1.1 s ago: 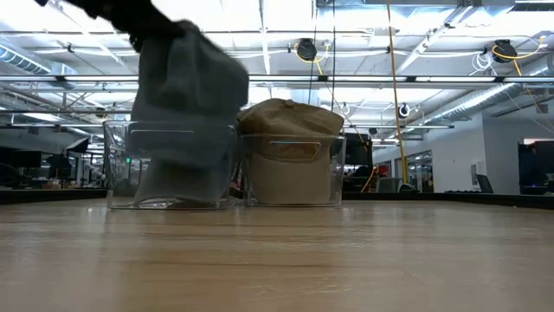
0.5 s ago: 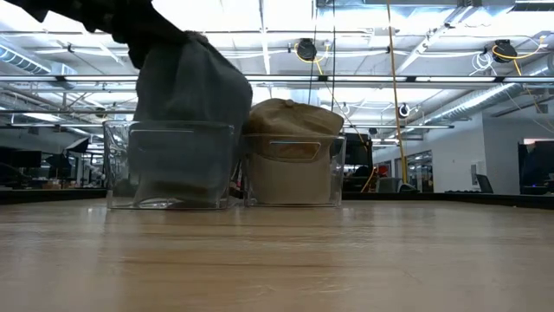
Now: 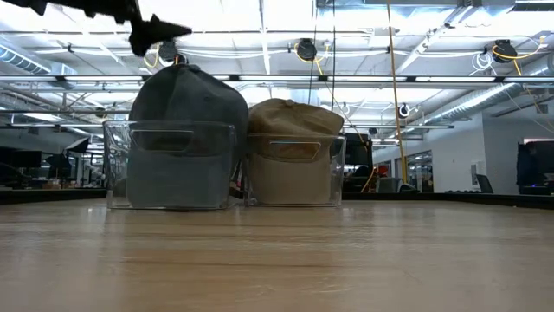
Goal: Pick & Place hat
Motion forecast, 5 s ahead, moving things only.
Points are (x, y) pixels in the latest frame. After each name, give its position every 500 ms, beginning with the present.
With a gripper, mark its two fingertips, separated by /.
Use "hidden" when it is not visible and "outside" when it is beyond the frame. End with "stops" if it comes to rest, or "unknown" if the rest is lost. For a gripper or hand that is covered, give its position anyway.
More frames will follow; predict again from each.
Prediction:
robot's left gripper: (192, 34)/outside outside outside outside (136, 28)/outside (131, 35)/(117, 4) (135, 39)/(122, 8) (146, 62)/(134, 31) (146, 94)/(141, 67) stops
robot's right gripper: outside outside outside outside/(390, 21) (408, 33)/(406, 53) (414, 43)/(412, 59) (419, 61)/(416, 76) (419, 73)/(416, 88) (418, 102)/(420, 114) (418, 112)/(420, 122) (417, 111)/(420, 123)

